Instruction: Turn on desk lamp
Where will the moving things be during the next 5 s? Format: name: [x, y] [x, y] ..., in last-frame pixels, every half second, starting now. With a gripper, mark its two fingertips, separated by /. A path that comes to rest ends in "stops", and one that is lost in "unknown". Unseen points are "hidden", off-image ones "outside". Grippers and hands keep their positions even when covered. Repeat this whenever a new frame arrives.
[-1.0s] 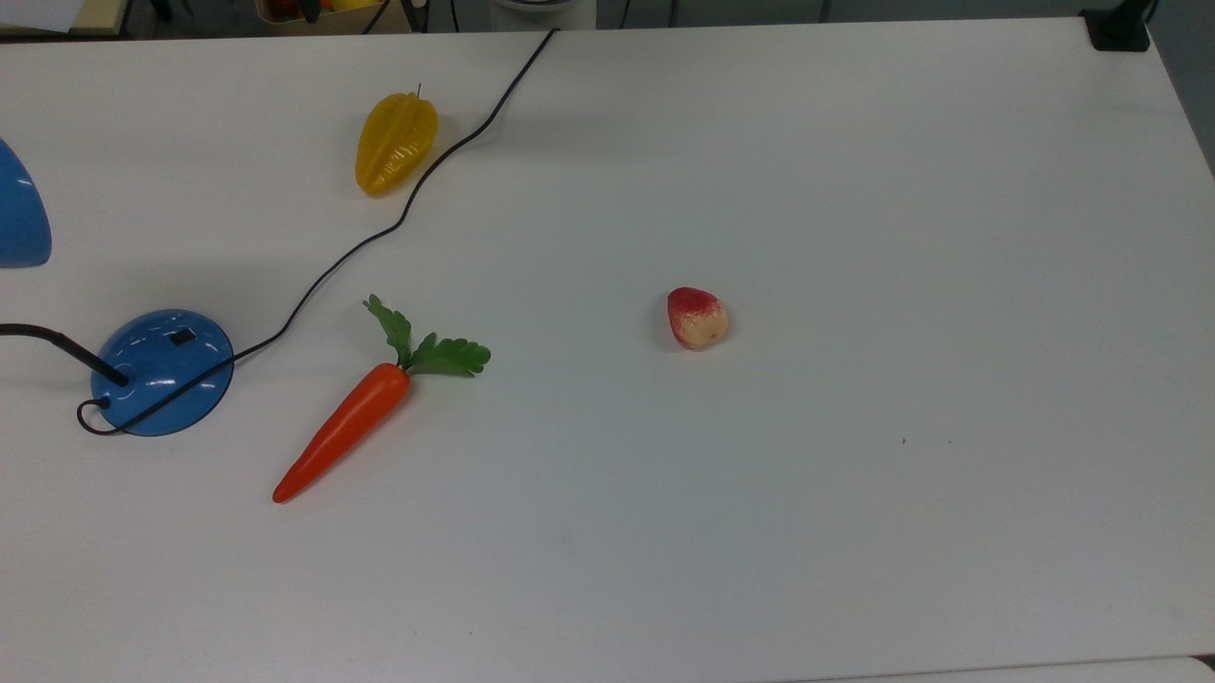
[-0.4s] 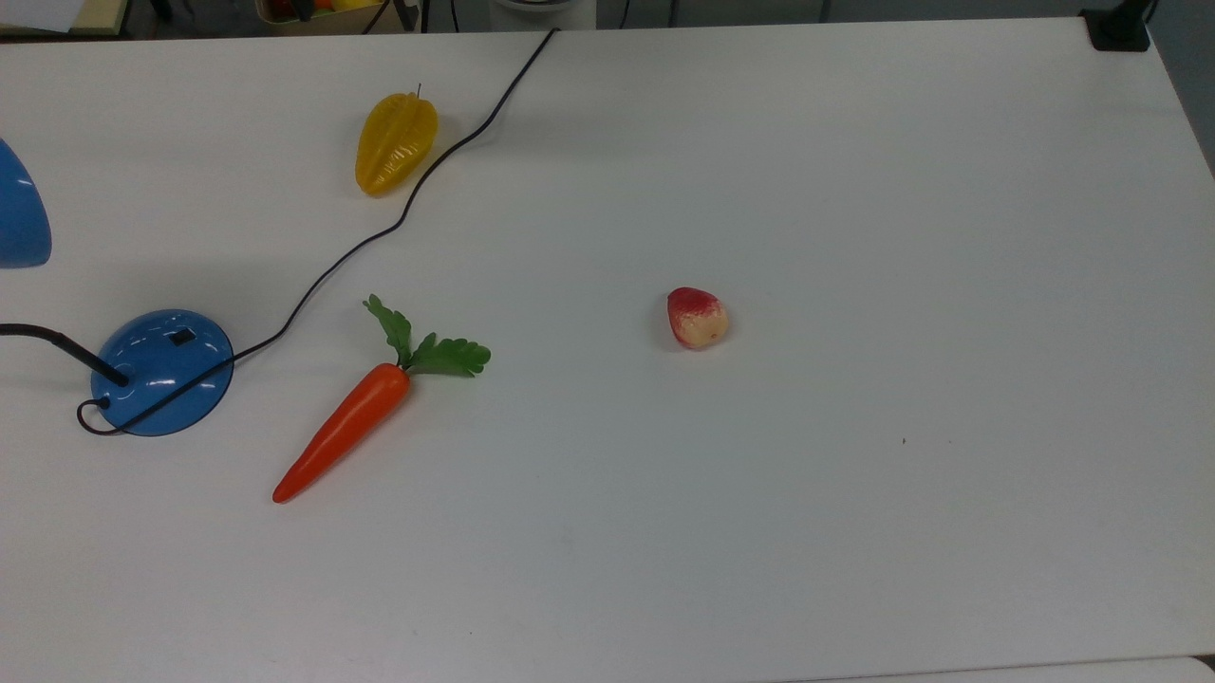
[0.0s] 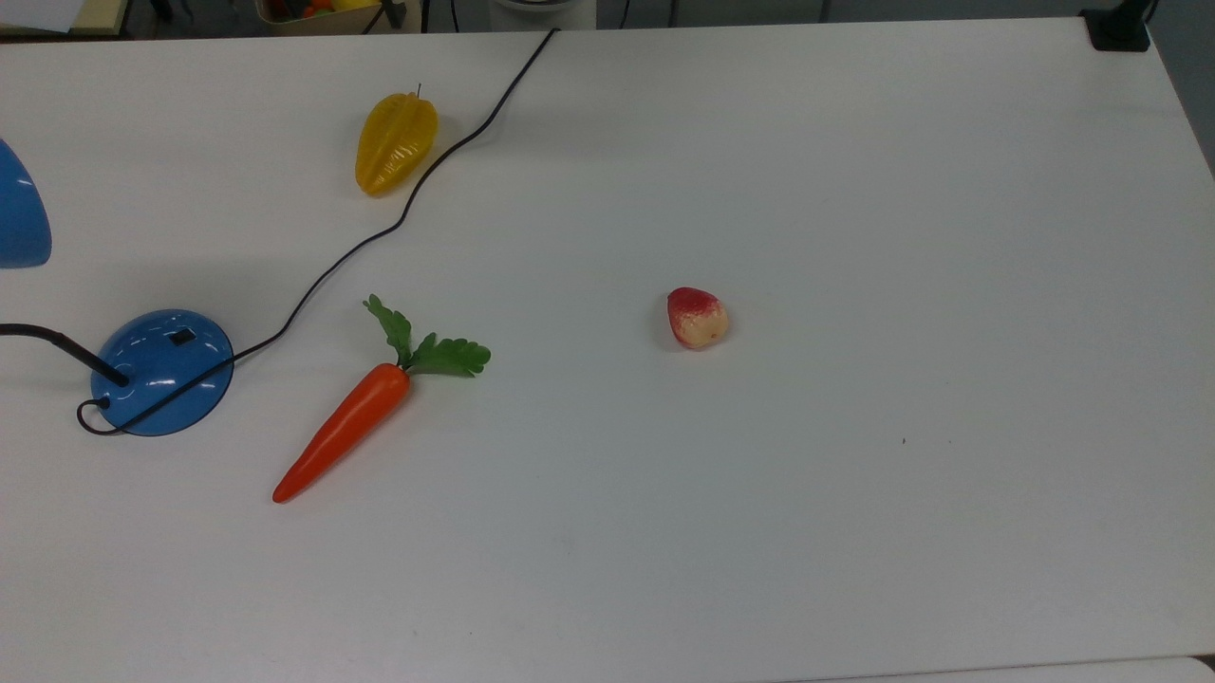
gripper: [301, 11]/[395, 20] [322, 21]/[355, 24] [324, 34]/[325, 34] [259, 125]/[259, 125] [182, 223]/[183, 224] [157, 281]/[158, 281] [141, 307]/[142, 308] [169, 326]/[170, 326] [172, 340]/[172, 341] stops

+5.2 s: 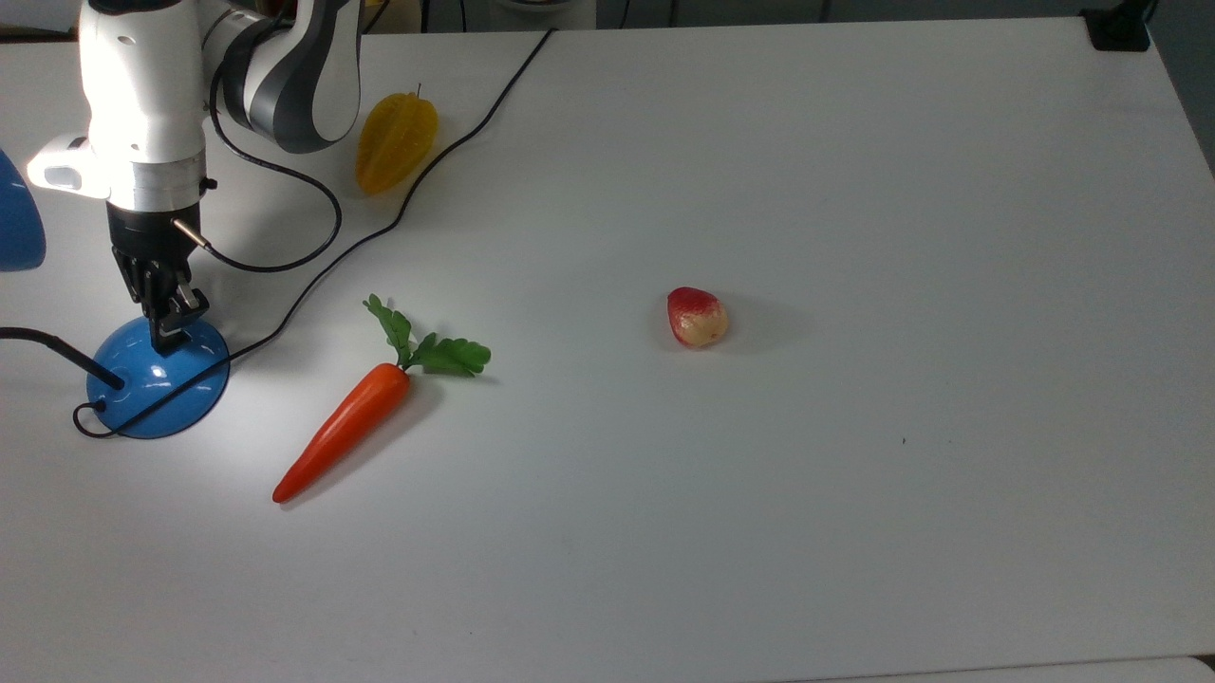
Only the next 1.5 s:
gripper: [166, 348]/[166, 348] [173, 346]/[174, 346] [308, 245]/[308, 246] [408, 95]/[423, 98]

